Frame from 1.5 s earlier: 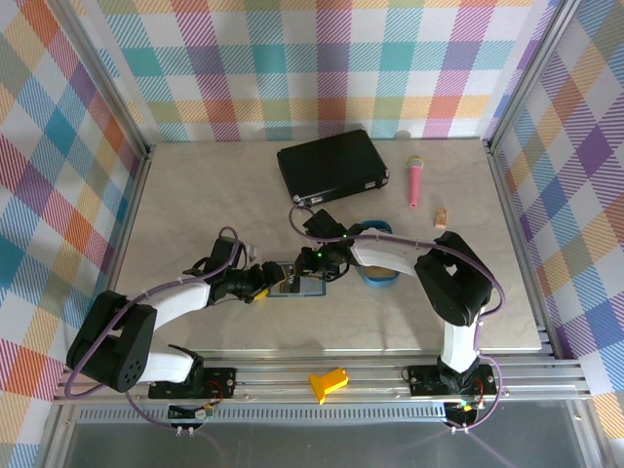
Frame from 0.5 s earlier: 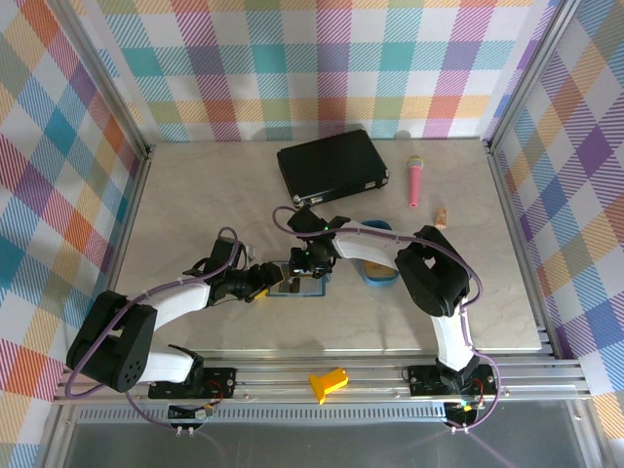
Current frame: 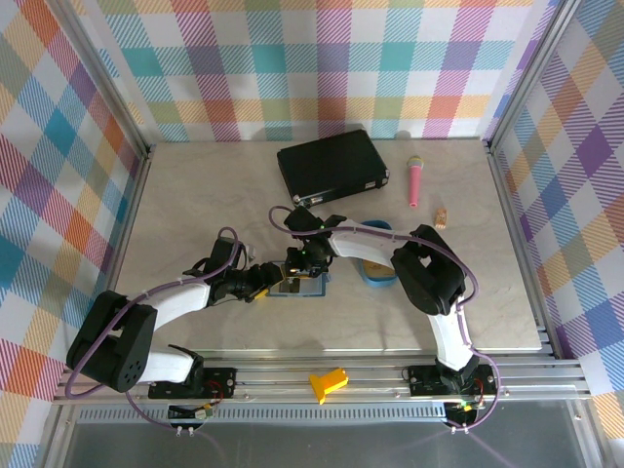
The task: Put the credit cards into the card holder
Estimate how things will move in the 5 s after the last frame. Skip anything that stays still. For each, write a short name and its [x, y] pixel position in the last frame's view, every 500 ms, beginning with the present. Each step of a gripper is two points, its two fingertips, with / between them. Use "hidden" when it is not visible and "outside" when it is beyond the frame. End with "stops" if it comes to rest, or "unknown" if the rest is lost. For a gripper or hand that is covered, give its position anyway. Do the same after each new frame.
black credit card: [290, 278] [289, 278] [288, 278] [286, 278] [285, 278] [285, 278] [285, 278] [285, 278] [283, 278] [279, 280] [276, 281]
robot's left gripper: [268, 288]/[282, 279] [268, 287]/[283, 278] [268, 288]/[282, 279] [267, 287]/[281, 279] [267, 285]/[280, 277] [254, 286]/[268, 278] [255, 288]/[268, 279] [256, 288]/[269, 280] stops
robot's right gripper: [292, 276]/[300, 276] [291, 277]/[300, 276] [288, 278]/[297, 277] [287, 277]/[295, 277] [287, 274]/[294, 274] [289, 270]/[299, 270] [288, 275]/[300, 274] [286, 275]/[297, 275] [285, 275]/[296, 275] [283, 277]/[291, 276] [280, 276]/[286, 276]

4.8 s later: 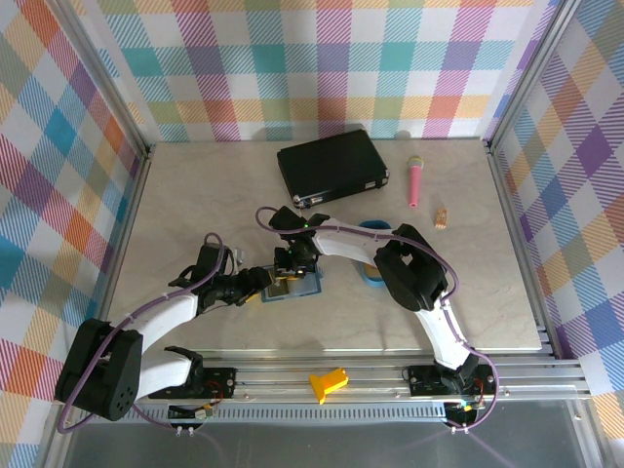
robot's left gripper: [258, 290]/[270, 282] [258, 293]/[269, 285] [257, 292]/[265, 288] [260, 293]/[262, 292] [257, 293]/[264, 289] [255, 293]/[263, 288] [254, 291]/[266, 284] [257, 283]/[269, 277] stops
robot's right gripper: [281, 277]/[288, 277] [277, 277]/[284, 277] [276, 277]/[284, 277] [275, 277]/[283, 278] [274, 278]/[282, 278] [279, 272]/[292, 271] [285, 268]/[301, 264] [302, 264]/[318, 260] [320, 260]/[334, 257] [312, 264]/[325, 262] [320, 270]/[320, 270]

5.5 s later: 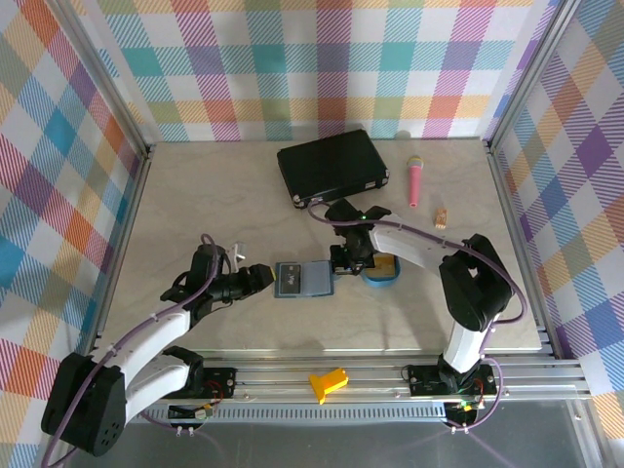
robot's left gripper: [263, 281]/[274, 276] [270, 275]/[281, 271] [271, 271]/[282, 267] [272, 272]/[283, 268] [278, 282]/[288, 277] [278, 282]/[289, 278] [279, 283]/[289, 279] [279, 283]/[289, 279] [277, 284]/[287, 280] stops
robot's right gripper: [344, 273]/[345, 273] [342, 259]/[359, 259] [319, 264]/[335, 262] [315, 268]/[331, 267] [310, 272]/[326, 270] [310, 275]/[326, 274] [308, 277]/[324, 276] [303, 277]/[319, 278] [299, 276]/[314, 277] [293, 275]/[307, 276] [289, 275]/[303, 277]

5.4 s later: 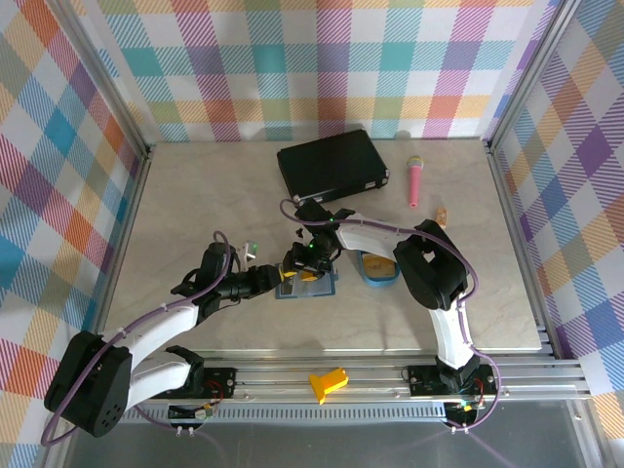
robot's left gripper: [273, 280]/[283, 277] [274, 280]/[283, 277] [280, 283]/[289, 280] [286, 287]/[295, 284] [289, 289]/[299, 286] [291, 292]/[301, 290] [290, 291]/[300, 288] [287, 288]/[297, 286] [277, 283]/[288, 282] [276, 269]/[292, 273] [290, 229]/[310, 243]
robot's right gripper: [288, 276]/[302, 278] [286, 275]/[300, 278] [285, 276]/[299, 279] [280, 273]/[292, 276] [277, 272]/[290, 276] [277, 272]/[290, 276] [294, 253]/[309, 255] [291, 275]/[305, 276] [291, 254]/[306, 255] [333, 232]/[354, 218] [387, 236]/[401, 217]

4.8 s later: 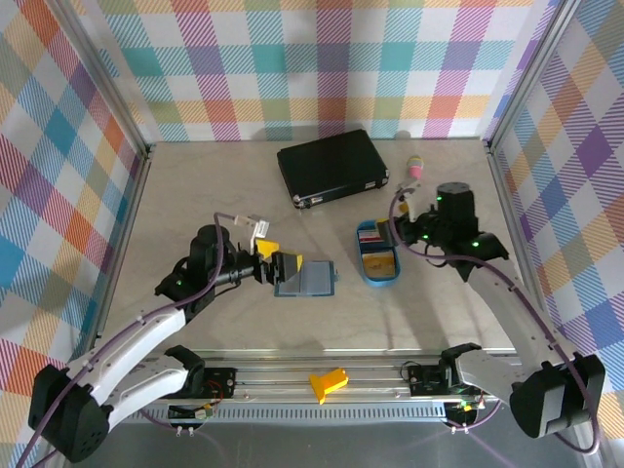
gold credit card: [378, 265] [378, 265] [378, 265] [378, 265] [378, 265] [378, 265] [377, 264] [378, 264] [380, 258] [380, 226] [360, 202]
robot's left gripper: [278, 245]/[300, 257] [296, 229]/[313, 249] [299, 245]/[312, 268] [303, 248]/[315, 273] [303, 248]/[315, 273] [304, 249]/[315, 274] [304, 249]/[315, 274] [305, 250]/[316, 275] [305, 249]/[317, 274] [311, 241]/[324, 262] [305, 206]/[312, 208]
robot's right gripper: [379, 223]/[399, 209] [380, 256]/[382, 235] [379, 264]/[374, 245] [381, 273]/[374, 253] [377, 265]/[374, 253] [375, 256]/[374, 251] [379, 257]/[378, 254] [383, 260]/[383, 260] [386, 259]/[386, 259] [388, 215]/[388, 214] [373, 197]/[373, 197]

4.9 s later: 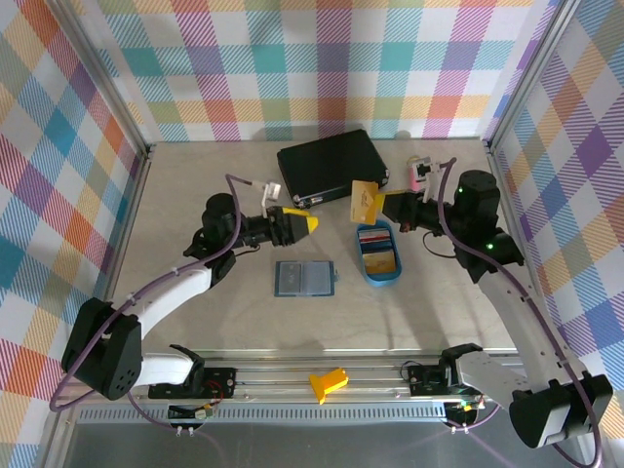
gold credit card: [364, 202] [344, 205] [324, 208] [319, 209] [315, 211] [313, 213] [312, 215] [309, 212] [312, 215] [316, 220] [317, 220]
robot's left gripper: [308, 214]/[317, 221] [301, 204]/[304, 194] [310, 212]/[312, 201] [313, 212]/[313, 212] [307, 214]/[307, 214] [312, 218]/[312, 218] [310, 220]/[310, 220] [307, 217]/[308, 217] [311, 221]/[311, 221] [313, 226]/[314, 226] [314, 229]/[315, 226]
robot's right gripper: [377, 197]/[378, 197] [355, 198]/[355, 198] [337, 202]/[337, 203] [333, 196]/[336, 203] [363, 220]/[367, 228] [333, 234]/[337, 242] [323, 233]/[326, 241] [320, 230]/[323, 237] [330, 219]/[332, 226] [326, 217]/[327, 220] [327, 216]/[327, 217]

